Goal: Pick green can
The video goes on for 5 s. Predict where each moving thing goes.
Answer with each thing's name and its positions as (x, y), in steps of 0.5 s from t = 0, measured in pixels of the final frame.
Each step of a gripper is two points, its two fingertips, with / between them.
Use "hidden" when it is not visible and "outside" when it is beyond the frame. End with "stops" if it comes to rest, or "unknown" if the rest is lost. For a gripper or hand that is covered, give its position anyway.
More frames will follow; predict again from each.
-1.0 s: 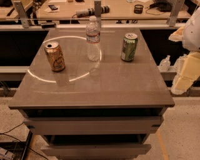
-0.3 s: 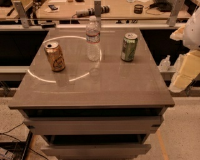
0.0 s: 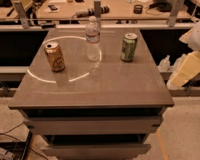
robot gripper: (170, 86)/(181, 39) (163, 78)/(191, 46) (158, 64)/(193, 43) (153, 50)/(185, 32) (147, 44)/(173, 22) (138, 45)/(160, 22) (130, 45)/(148, 24) (127, 48)/(142, 25) (126, 53)/(140, 31) (127, 51)/(144, 34) (128, 47)/(142, 34)

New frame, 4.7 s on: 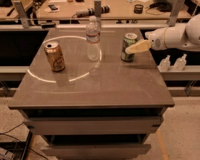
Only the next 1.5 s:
green soda can: (129, 47) (131, 42) (137, 37) (144, 31)
robot gripper: (127, 51)/(146, 34) (128, 45)/(140, 34) (133, 39)/(143, 31) (141, 33)/(151, 25)

